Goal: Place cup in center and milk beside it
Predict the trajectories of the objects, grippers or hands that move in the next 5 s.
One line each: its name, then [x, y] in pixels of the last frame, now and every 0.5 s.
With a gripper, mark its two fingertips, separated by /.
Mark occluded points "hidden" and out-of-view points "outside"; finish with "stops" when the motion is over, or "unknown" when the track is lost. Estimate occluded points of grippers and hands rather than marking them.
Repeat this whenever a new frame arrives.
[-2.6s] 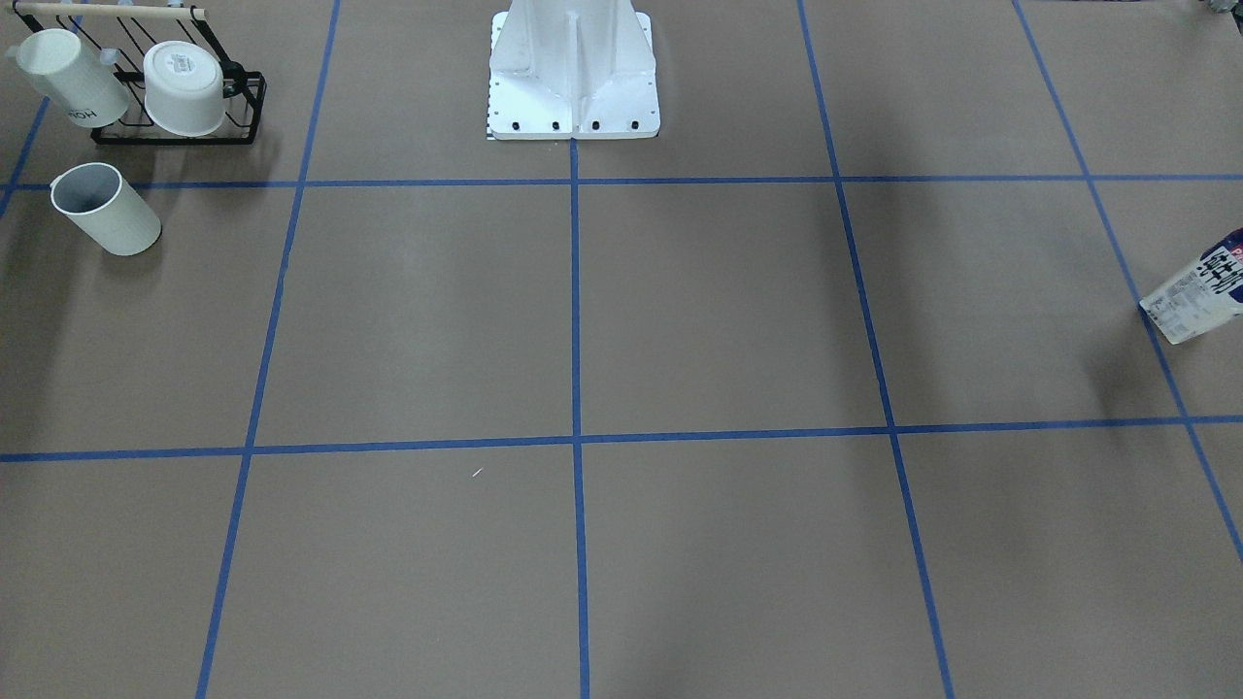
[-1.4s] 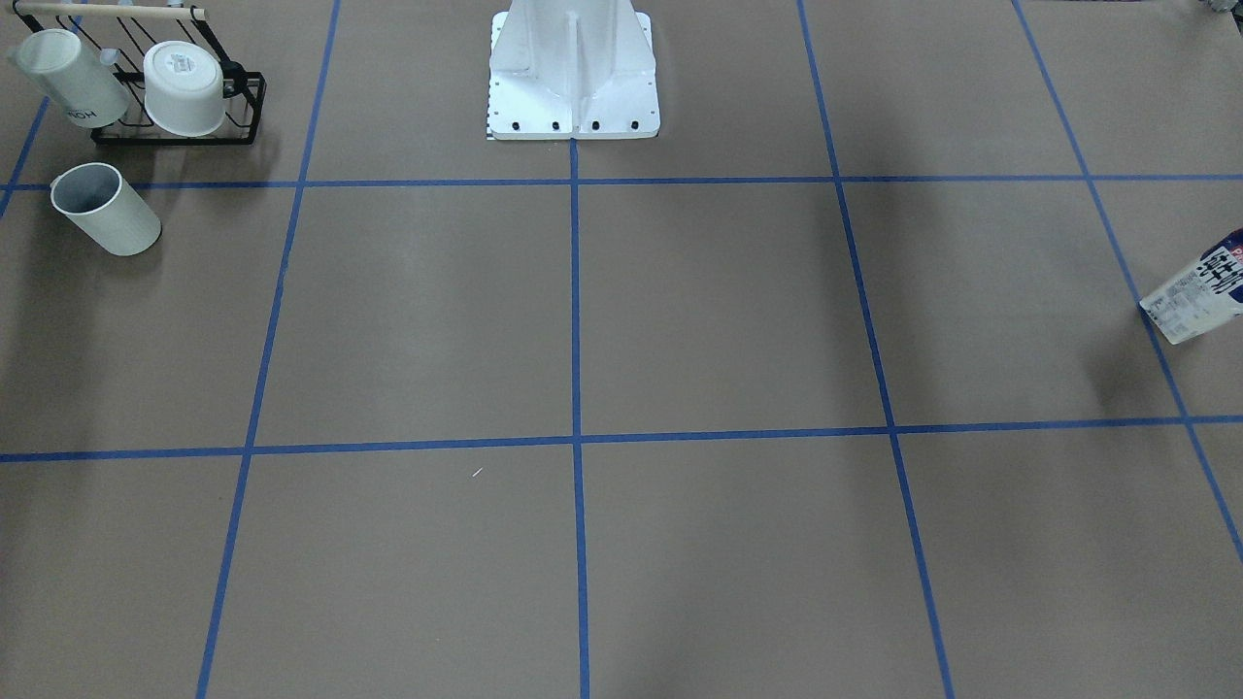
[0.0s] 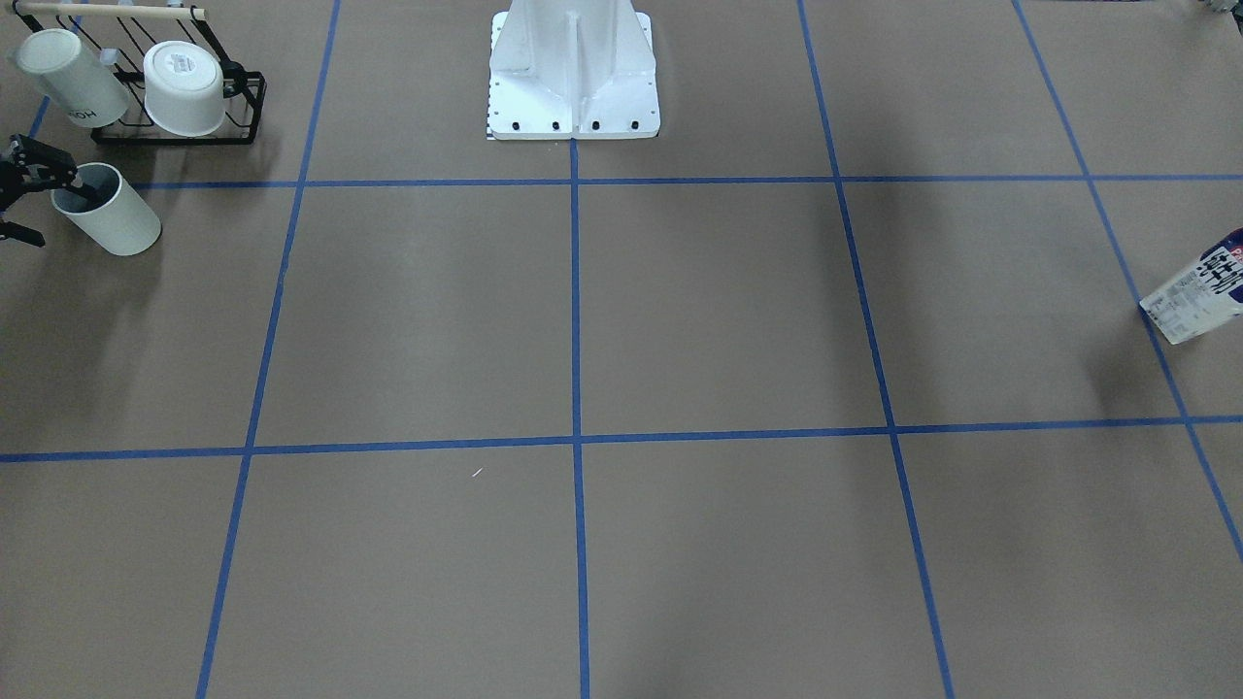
white mug: [107, 210] [107, 210] [96, 235] [107, 275] [177, 349] [326, 375] [483, 396] [565, 408] stops
robot's right gripper: [96, 202]/[46, 243] [93, 206]/[55, 236] [66, 229]/[64, 231] [48, 288]/[45, 290] [143, 359]/[139, 360] [358, 371]/[354, 371] [487, 411]/[483, 411] [537, 400]/[534, 400] [533, 407]/[501, 411] [480, 405]/[401, 416] [416, 410]/[334, 419]

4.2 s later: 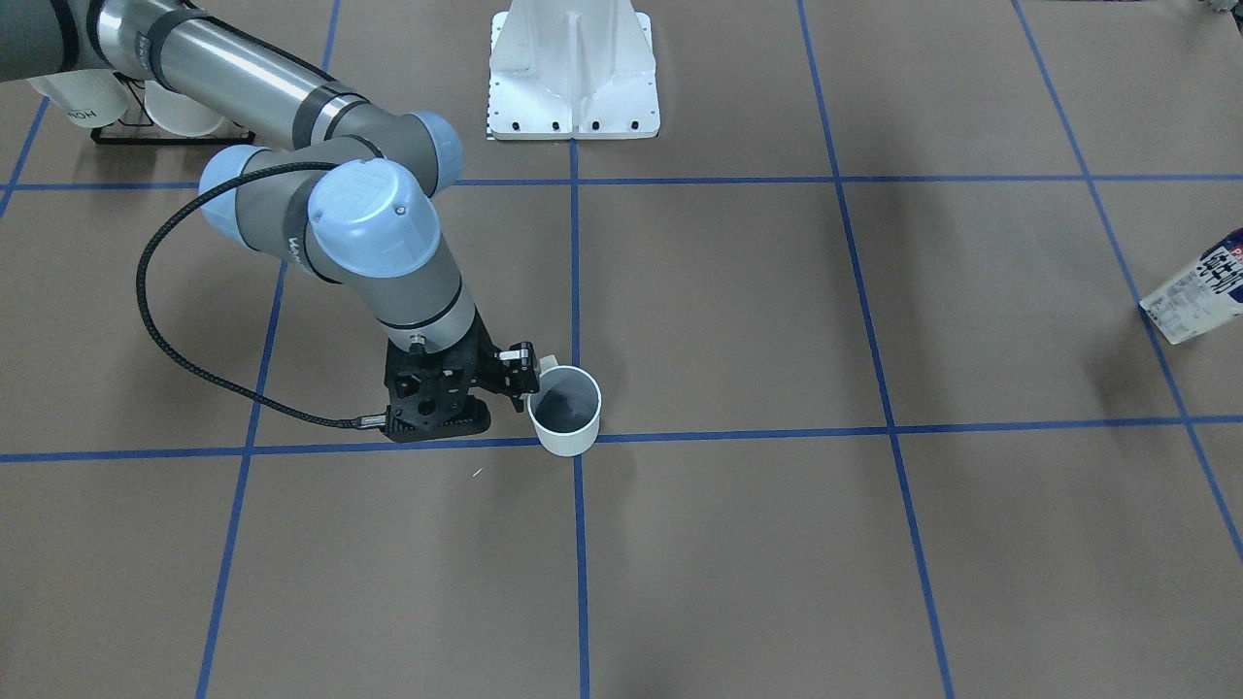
blue and white milk carton: [1202, 289] [1202, 289] [1202, 289] [1202, 289] [1202, 289] [1202, 289] [1202, 294] [1201, 303] [1200, 311] [1112, 343] [1006, 380]
robot's left gripper: outside outside outside outside outside outside outside/[1238, 249] outside outside outside/[1233, 337] [1016, 378]/[979, 390]
robot's right gripper: [520, 409]/[458, 417] [444, 410]/[363, 419] [408, 408]/[327, 416] [403, 403]/[322, 411] [404, 402]/[322, 410] [401, 402]/[320, 410] [398, 404]/[317, 411] [398, 405]/[317, 411] [391, 405]/[311, 411] [372, 399]/[294, 403] [352, 405]/[274, 407]

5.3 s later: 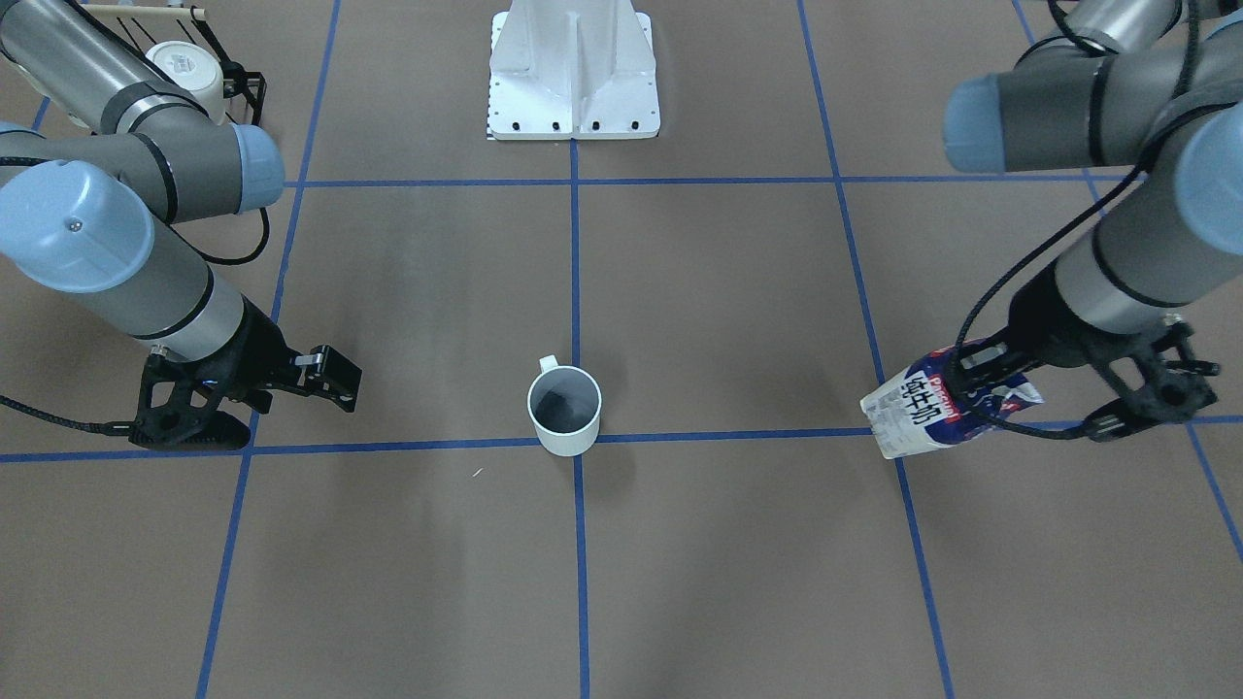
blue and white milk carton: [942, 402] [831, 400] [720, 397] [658, 395] [647, 394] stops
robot's left gripper: [899, 390]/[863, 402] [783, 393]/[747, 403] [704, 371]/[667, 379] [679, 380]/[643, 387] [686, 366]/[607, 377] [771, 358]/[689, 364] [1048, 362]/[959, 360] [1205, 346]/[1119, 339] outside/[1201, 337] outside outside
robot's right gripper: [346, 408]/[267, 409] [345, 408]/[266, 410] [345, 408]/[266, 409] [346, 407]/[267, 409] [345, 408]/[266, 410] [288, 421]/[208, 421] [59, 421]/outside outside outside outside outside

